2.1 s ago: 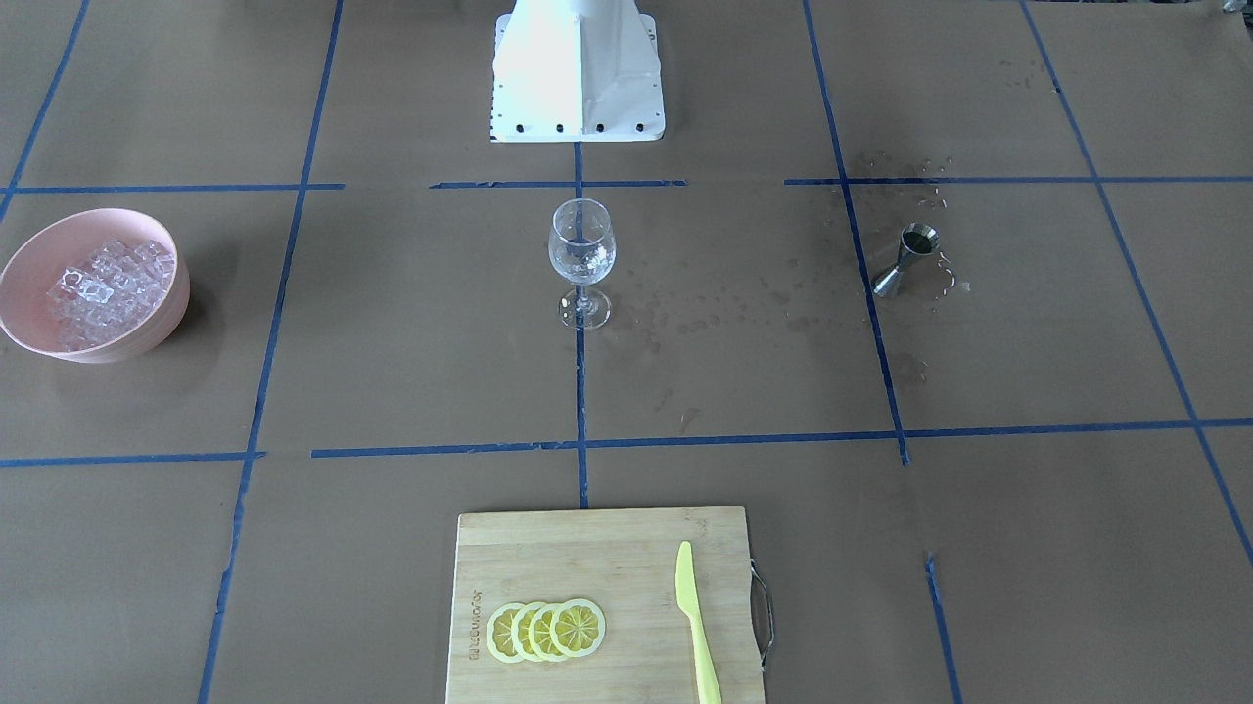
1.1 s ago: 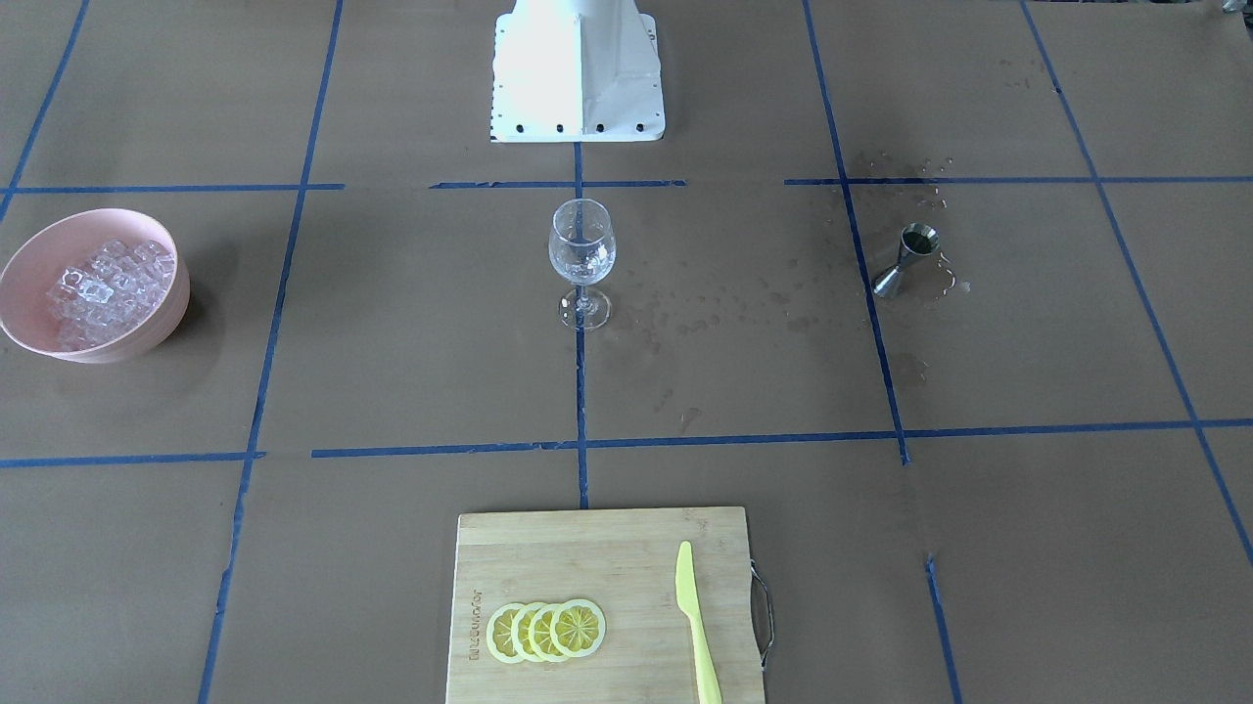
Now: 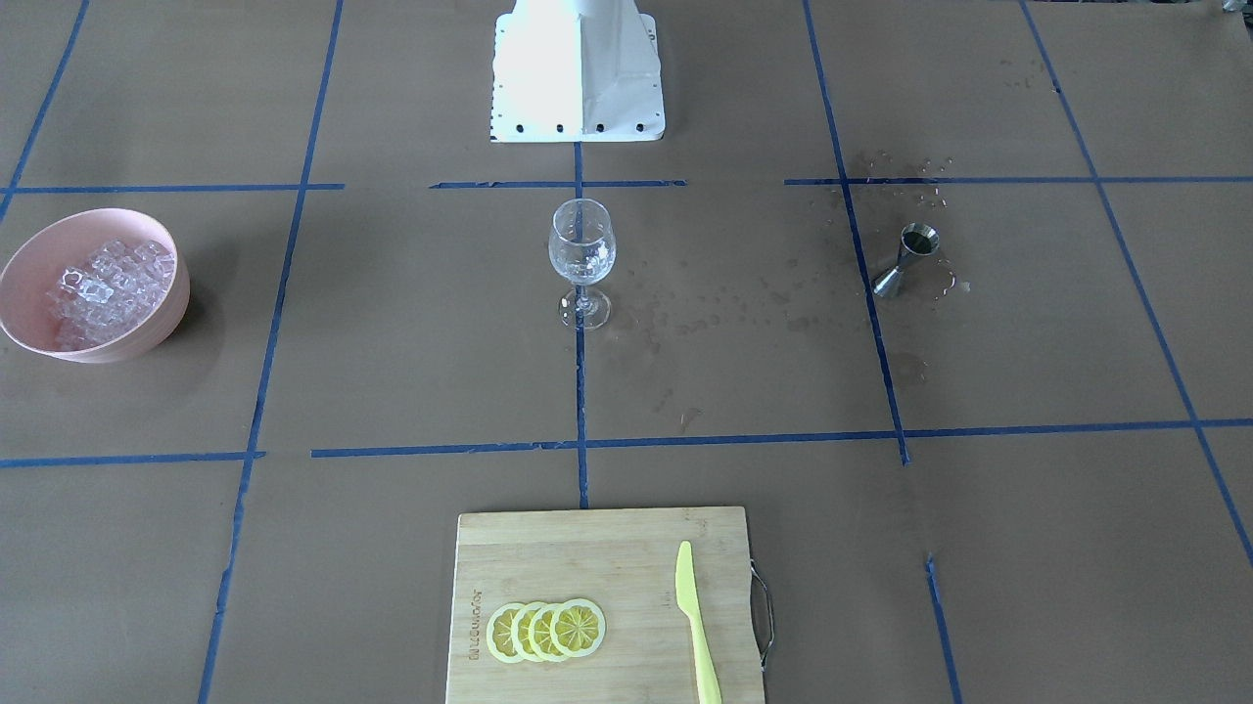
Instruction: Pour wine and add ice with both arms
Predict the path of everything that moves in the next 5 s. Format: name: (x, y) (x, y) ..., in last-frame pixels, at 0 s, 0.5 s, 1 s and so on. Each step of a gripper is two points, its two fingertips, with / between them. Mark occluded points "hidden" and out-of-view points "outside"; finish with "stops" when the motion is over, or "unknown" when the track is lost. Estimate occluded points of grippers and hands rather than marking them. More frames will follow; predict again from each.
robot's left gripper: outside (1226, 312)/(1124, 279) (1082, 294)/(998, 271) (1002, 264)/(928, 250) (979, 250)/(908, 241) (955, 249)/(888, 241) (941, 269)/(882, 263) (923, 274)/(888, 270) stops

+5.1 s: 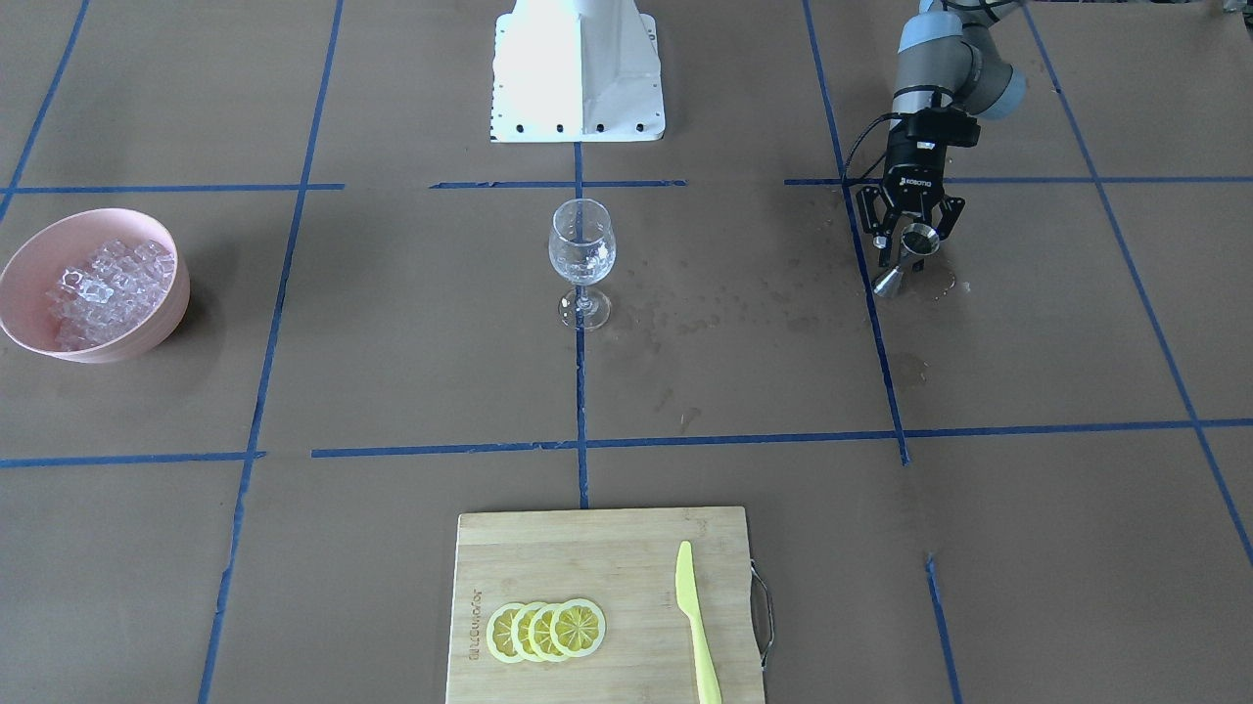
steel jigger: (906, 258) (906, 258) (906, 258) (906, 258) (907, 258) (911, 261) (915, 262) (917, 260) (919, 258) (902, 252) (825, 233)
robot's left gripper: (917, 271)/(886, 267) (915, 271)/(884, 267) (916, 271)/(884, 267) (917, 271)/(886, 267) (918, 273)/(887, 269) (919, 277)/(893, 274) (918, 280)/(897, 277) (916, 280)/(901, 278) (920, 281)/(904, 279) (918, 271)/(901, 267) (840, 257)/(821, 253)

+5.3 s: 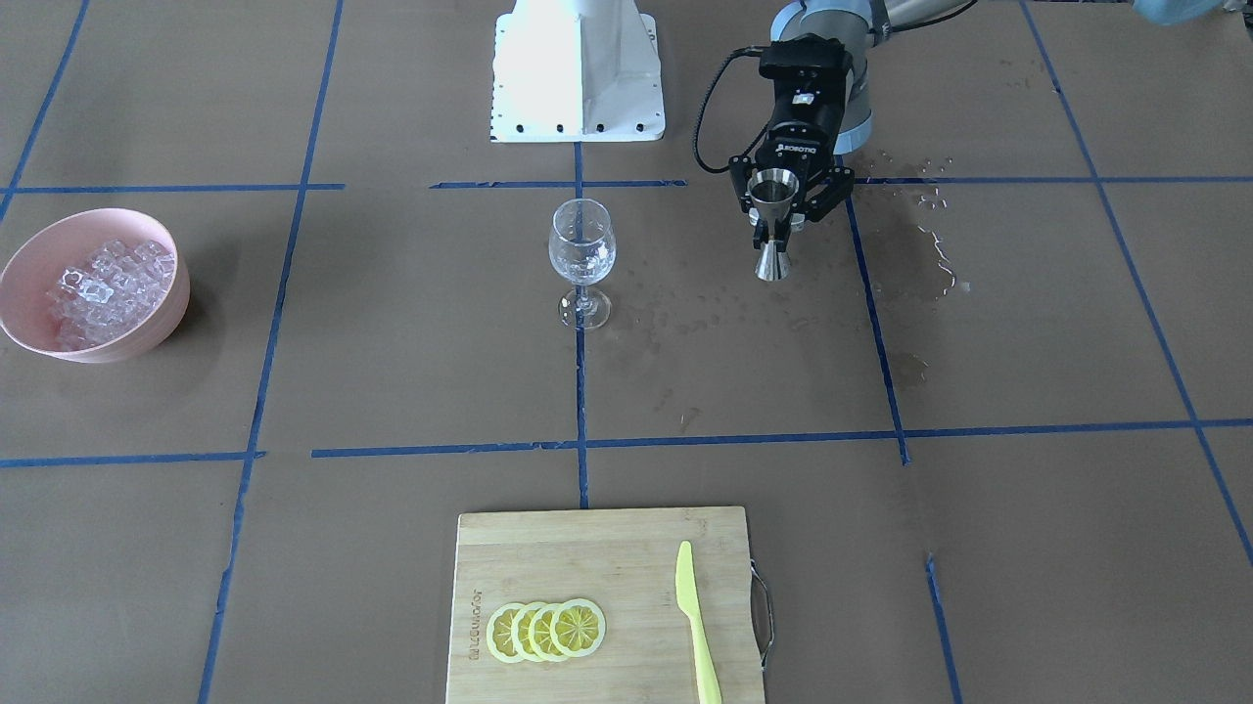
steel jigger: (773, 221) (708, 221) (645, 221) (613, 215) (622, 217) (631, 219) (640, 221) (639, 217) (639, 213) (650, 203) (660, 194)
robot's left gripper: (782, 248)/(762, 245) (718, 250)/(699, 248) (657, 247)/(641, 247) (626, 240)/(614, 241) (633, 237)/(623, 241) (642, 239)/(634, 243) (648, 236)/(642, 243) (644, 231)/(642, 238) (645, 230)/(644, 238) (646, 219)/(646, 228) (654, 199)/(650, 209)

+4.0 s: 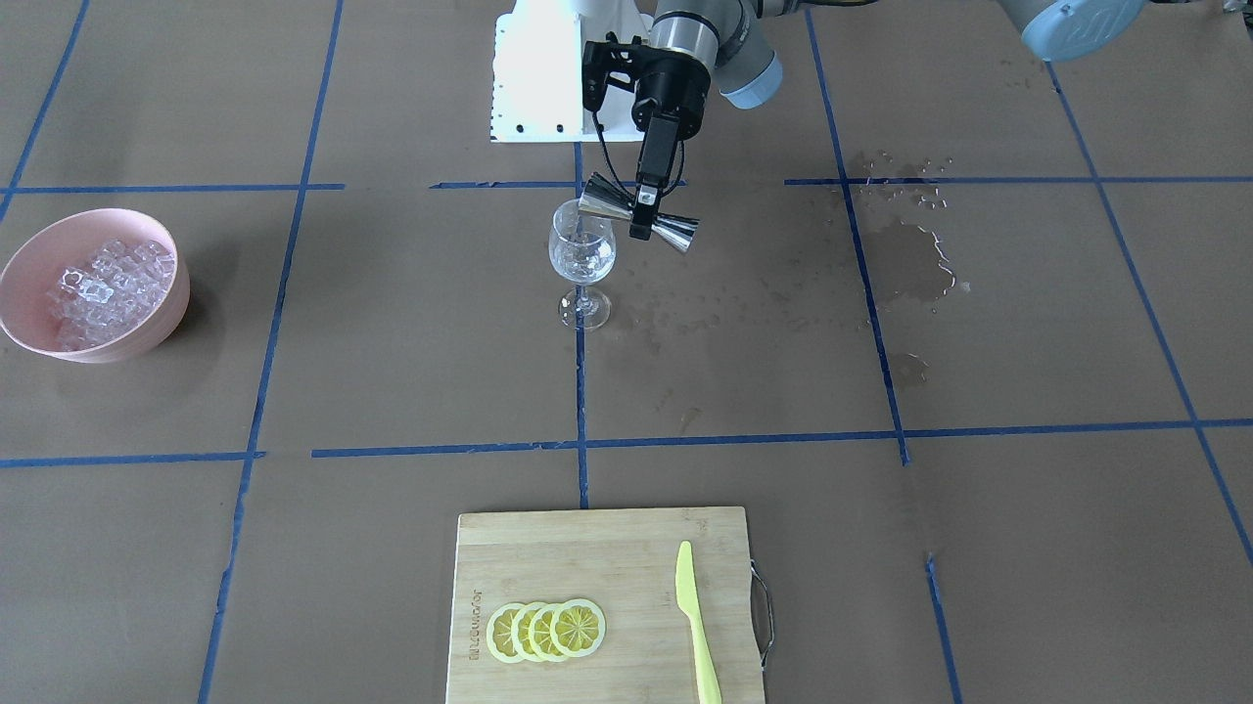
steel jigger: (638, 213) (649, 204) (660, 195) (695, 193) (797, 208) (876, 197) (938, 196) (946, 221) (954, 247) (951, 254) (941, 256)
robot's left gripper: (645, 230)/(644, 238) (646, 221)/(646, 230) (654, 200)/(650, 210) (700, 211)/(692, 219) (805, 227)/(794, 233) (916, 224)/(900, 228) (941, 215)/(923, 212) (948, 233)/(931, 227) (956, 269)/(940, 265) (949, 278)/(933, 274) (931, 278)/(915, 273)

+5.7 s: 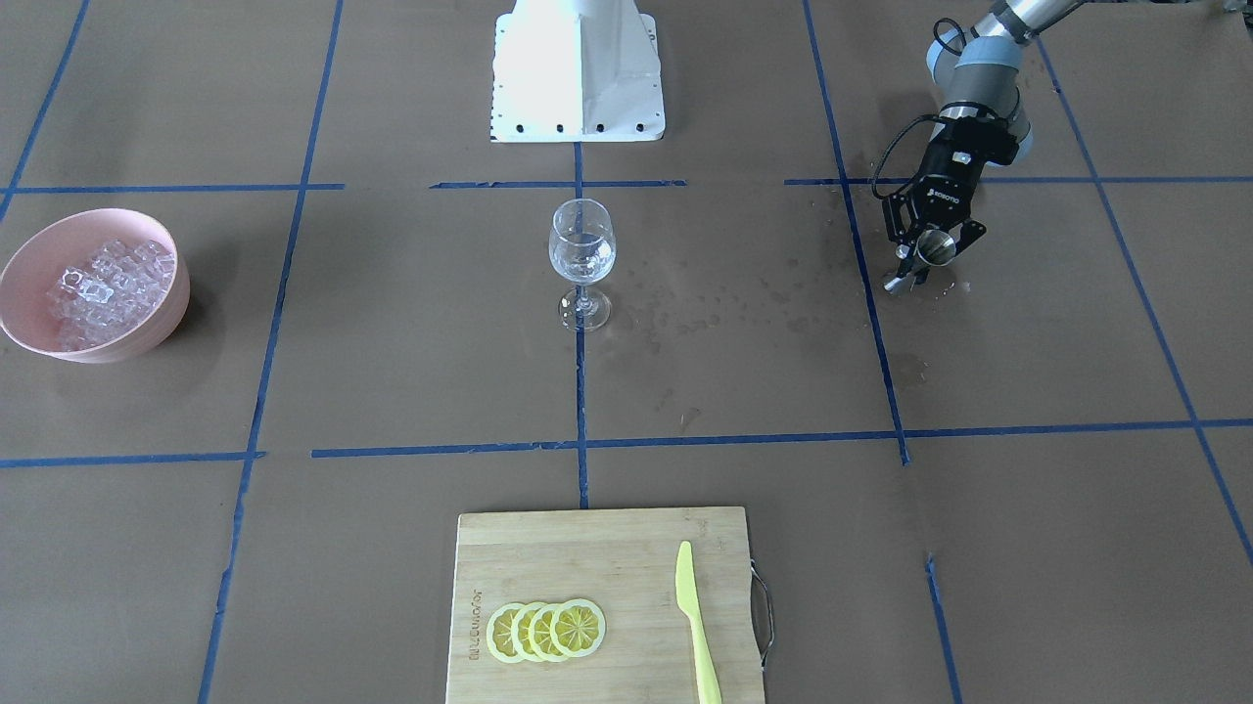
robot's left gripper: (917, 283)/(902, 278) (917, 284)/(902, 279) (915, 284)/(900, 279) (912, 284)/(898, 279) (909, 282)/(895, 277) (913, 282)/(893, 275) (920, 281)/(889, 271) (962, 273)/(896, 256) (970, 256)/(901, 240) (977, 229)/(901, 212) (1023, 252)/(938, 238)

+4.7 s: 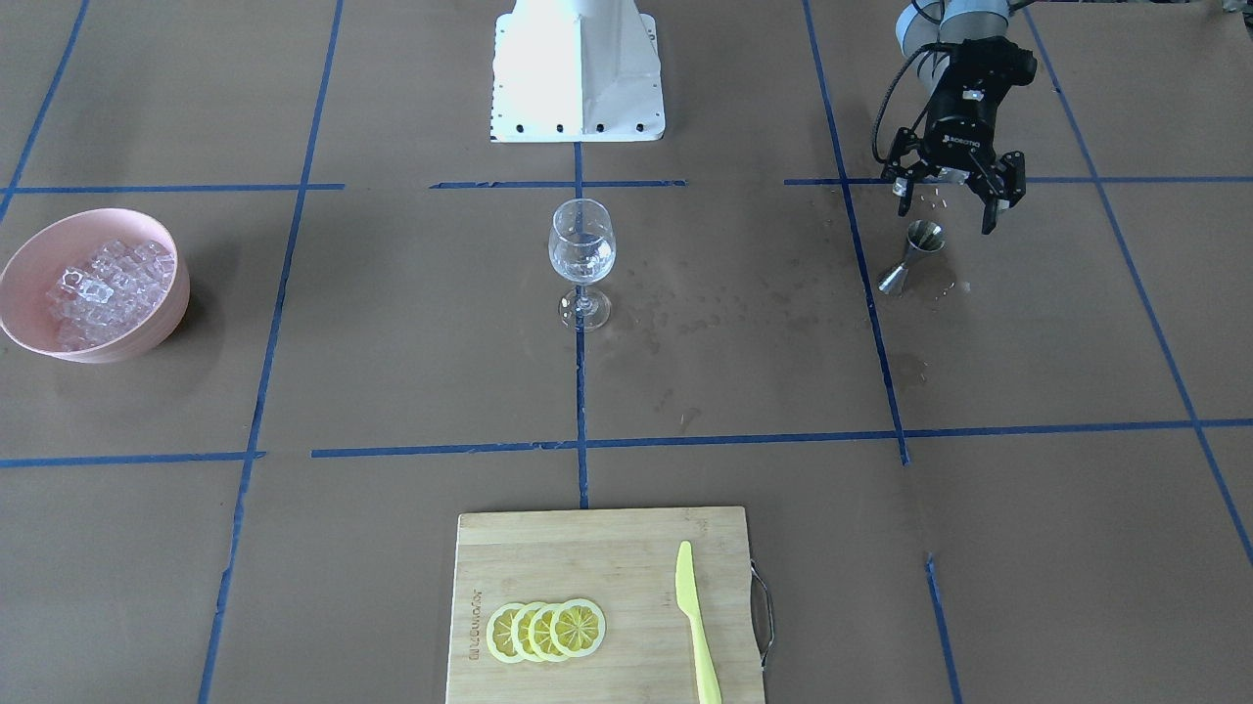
robot's left gripper: (985, 229)/(908, 213) (1048, 269)/(958, 257) (1194, 352)/(1085, 342) outside outside outside outside stops
robot's right gripper: outside outside outside outside outside outside outside (22, 210)/outside (54, 238)/outside (103, 270)/(47, 276) (120, 288)/(74, 291)

